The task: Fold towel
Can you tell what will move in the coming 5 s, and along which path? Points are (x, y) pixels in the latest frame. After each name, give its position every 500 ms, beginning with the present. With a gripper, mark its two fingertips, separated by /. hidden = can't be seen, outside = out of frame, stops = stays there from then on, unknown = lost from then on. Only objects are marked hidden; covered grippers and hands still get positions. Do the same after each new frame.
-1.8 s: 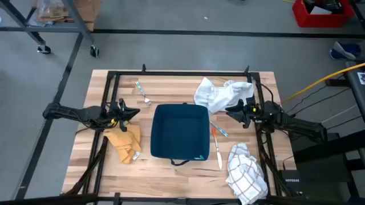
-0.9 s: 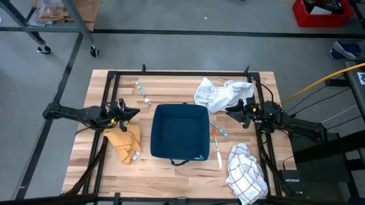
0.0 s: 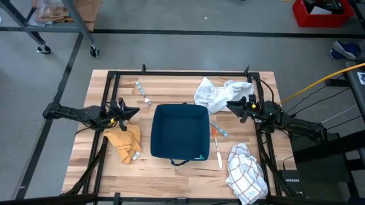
robot's left gripper: (140, 110)/(140, 110) (138, 106)/(138, 106) (123, 98)/(122, 98) (133, 99)/(133, 100) (128, 97)/(129, 97) (125, 106)/(125, 106) (116, 124)/(116, 124) (118, 125)/(118, 126) (116, 123)/(116, 127) (117, 129)/(116, 136) (124, 128)/(123, 134)

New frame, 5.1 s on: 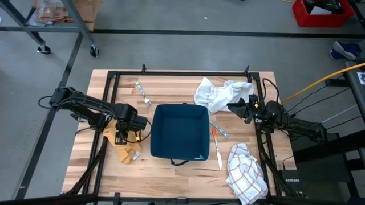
orange towel: (123, 139) (124, 139) (126, 137) (133, 135) (134, 133) (135, 119) (136, 105) (137, 98) (139, 91) (143, 83) (150, 77)
robot's left gripper: (122, 129)/(122, 135) (121, 133)/(121, 133) (128, 125)/(128, 125) (138, 108)/(138, 108) (139, 105)/(139, 105) (136, 90)/(136, 90) (132, 75)/(132, 75) (134, 61)/(134, 61) (131, 48)/(131, 48) (128, 38)/(128, 38) (136, 27)/(136, 27)
robot's right gripper: (227, 108)/(226, 105) (227, 109)/(226, 106) (229, 106)/(227, 103) (224, 98)/(223, 93) (188, 98)/(188, 92) (176, 96)/(177, 91) (176, 97)/(176, 92) (168, 110)/(168, 105) (163, 117)/(162, 112) stops

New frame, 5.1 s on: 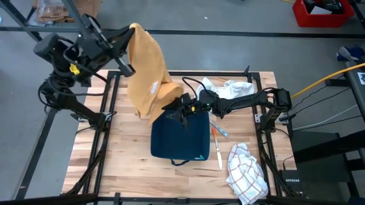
orange towel: (151, 77) (152, 75) (156, 77) (152, 76) (150, 77) (150, 78) (151, 84) (153, 95) (156, 107) (157, 116) (159, 120)
robot's left gripper: (137, 26)/(137, 26) (144, 23)/(144, 23) (147, 28)/(147, 28) (145, 30)/(145, 30) (146, 31)/(146, 31) (149, 36)/(149, 36) (146, 34)/(146, 34) (130, 49)/(130, 49) (143, 96)/(143, 96) (142, 125)/(143, 126) (140, 121)/(145, 127)
robot's right gripper: (163, 116)/(162, 110) (162, 119)/(161, 112) (158, 105)/(159, 97) (155, 104)/(155, 97) (154, 107)/(154, 100) (149, 110)/(149, 104) (150, 105)/(150, 104) (165, 85)/(165, 85) (174, 96)/(174, 96) (181, 108)/(181, 108) (189, 125)/(189, 125)

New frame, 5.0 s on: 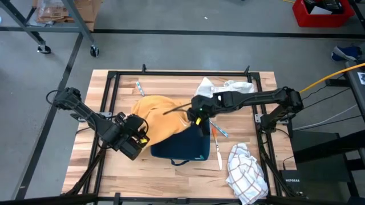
orange towel: (159, 120) (160, 122) (160, 122) (160, 122) (159, 124) (157, 125) (152, 130) (151, 133) (149, 134) (147, 135) (146, 139)
robot's left gripper: (140, 121)/(145, 127) (156, 105)/(160, 112) (172, 109)/(172, 116) (174, 111)/(173, 116) (175, 114)/(174, 119) (160, 117)/(158, 121) (148, 123)/(147, 127) (144, 128)/(143, 129) (143, 127)/(142, 127) (144, 123)/(144, 123) (139, 136)/(139, 136)
robot's right gripper: (189, 125)/(189, 125) (193, 132)/(193, 132) (193, 133)/(193, 133) (192, 133)/(192, 133) (191, 134)/(191, 134) (192, 134)/(192, 134) (192, 133)/(192, 133) (192, 133)/(192, 133) (191, 134)/(190, 131) (183, 138)/(182, 133) (171, 136)/(169, 130)

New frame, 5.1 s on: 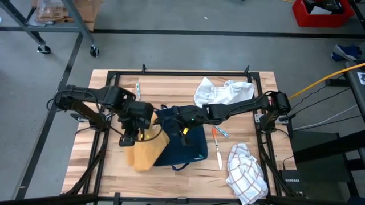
orange towel: (145, 141) (147, 144) (148, 145) (149, 146) (149, 147) (149, 147) (149, 144) (148, 143) (148, 142) stops
robot's left gripper: (137, 139)/(137, 139) (144, 142)/(144, 142) (147, 142)/(147, 142) (150, 142)/(150, 142) (152, 143)/(152, 143) (150, 144)/(150, 144) (142, 151)/(142, 151) (137, 154)/(137, 154) (139, 152)/(139, 152) (150, 141)/(150, 141) (151, 138)/(151, 138)
robot's right gripper: (167, 135)/(166, 129) (161, 126)/(160, 120) (160, 128)/(159, 122) (159, 129)/(157, 121) (155, 130)/(153, 125) (153, 122)/(153, 121) (156, 114)/(156, 114) (158, 109)/(158, 108) (154, 129)/(151, 120) (156, 134)/(151, 127) (157, 144)/(152, 138)

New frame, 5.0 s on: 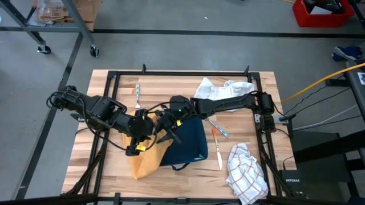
robot's left gripper: (151, 138)/(151, 138) (137, 137)/(137, 137) (126, 132)/(126, 132) (117, 146)/(117, 146) (114, 153)/(114, 153) (113, 153)/(113, 153) (114, 151)/(114, 151) (116, 150)/(116, 150) stops
robot's right gripper: (157, 144)/(152, 138) (162, 149)/(157, 144) (164, 150)/(160, 145) (155, 136)/(154, 129) (155, 137)/(154, 131) (156, 140)/(156, 139) (162, 162)/(162, 161) (161, 171)/(160, 170) (159, 171)/(155, 163) (145, 154)/(142, 146) (144, 151)/(141, 144)

